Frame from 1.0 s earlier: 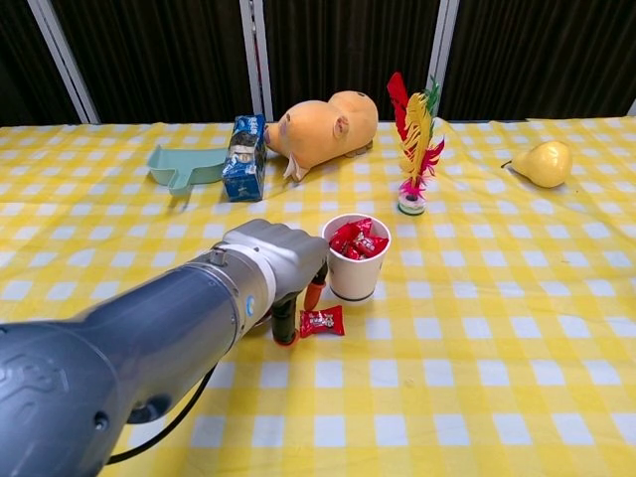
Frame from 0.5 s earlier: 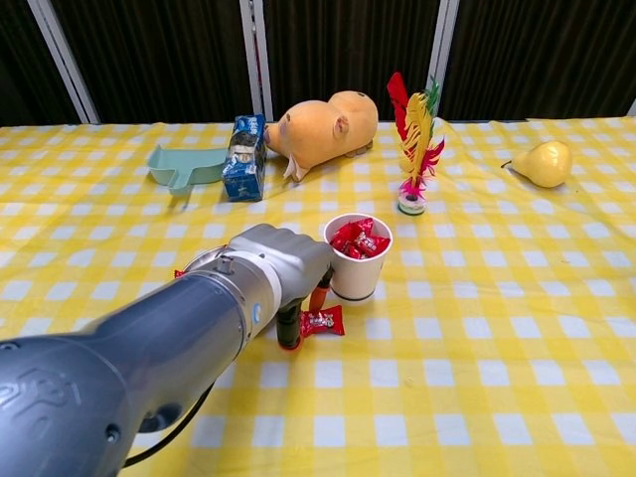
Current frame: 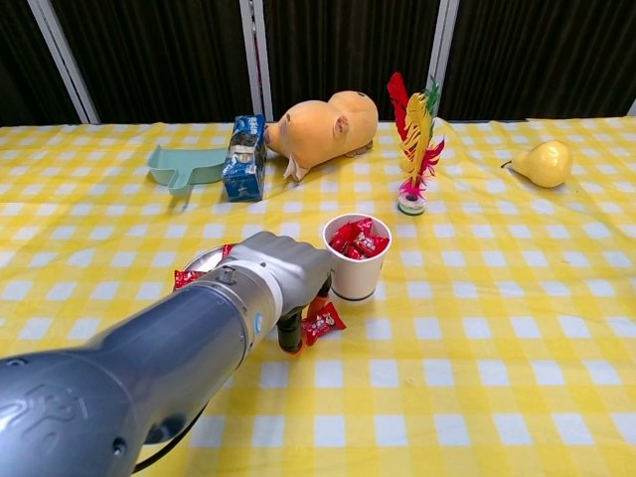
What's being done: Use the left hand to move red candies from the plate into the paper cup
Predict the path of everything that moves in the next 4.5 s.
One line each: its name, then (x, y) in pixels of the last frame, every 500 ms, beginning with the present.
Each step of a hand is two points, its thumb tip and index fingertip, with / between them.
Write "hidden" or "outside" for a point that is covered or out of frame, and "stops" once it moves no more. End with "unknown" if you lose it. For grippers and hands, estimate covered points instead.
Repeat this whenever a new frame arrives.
red wrapped candy: (323, 324) (323, 327) (324, 330) (320, 319) (320, 269) (342, 213) (352, 231) (354, 241) stops
left robot hand: (295, 349)/(312, 317) (294, 351)/(308, 323) (299, 351)/(309, 326) (297, 336)/(306, 315) (297, 280)/(305, 264) (321, 222)/(327, 208) (336, 240)/(342, 223) (345, 242)/(358, 214) (318, 179)/(341, 132) outside

